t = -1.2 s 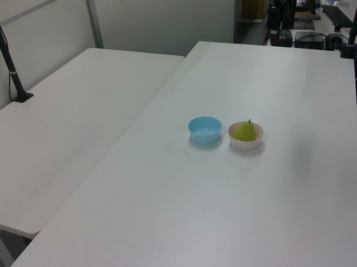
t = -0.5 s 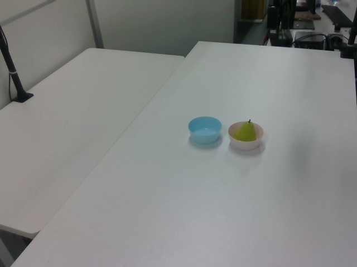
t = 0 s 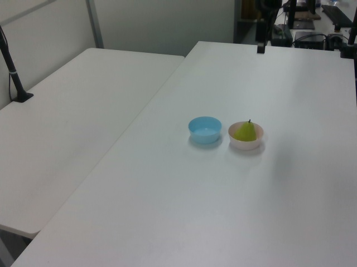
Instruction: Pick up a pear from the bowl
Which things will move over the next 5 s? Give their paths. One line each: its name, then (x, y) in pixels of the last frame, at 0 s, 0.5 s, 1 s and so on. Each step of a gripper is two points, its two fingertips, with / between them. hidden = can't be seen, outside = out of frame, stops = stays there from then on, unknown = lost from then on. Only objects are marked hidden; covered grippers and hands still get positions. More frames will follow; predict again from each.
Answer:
green pear: (245, 133) (245, 133) (245, 133) (245, 133) (245, 132) (250, 117) (256, 94) (259, 80) (256, 93) (255, 100) (255, 100)
gripper: (267, 41)/(261, 53) (256, 85)/(256, 99) (249, 108)/(250, 122) (246, 123)/(247, 136) (246, 128)/(247, 137) (251, 114)/(251, 124) (256, 87)/(255, 96) (262, 72)/(259, 80) (260, 90)/(257, 98) (259, 92)/(255, 102) (264, 66)/(259, 78)

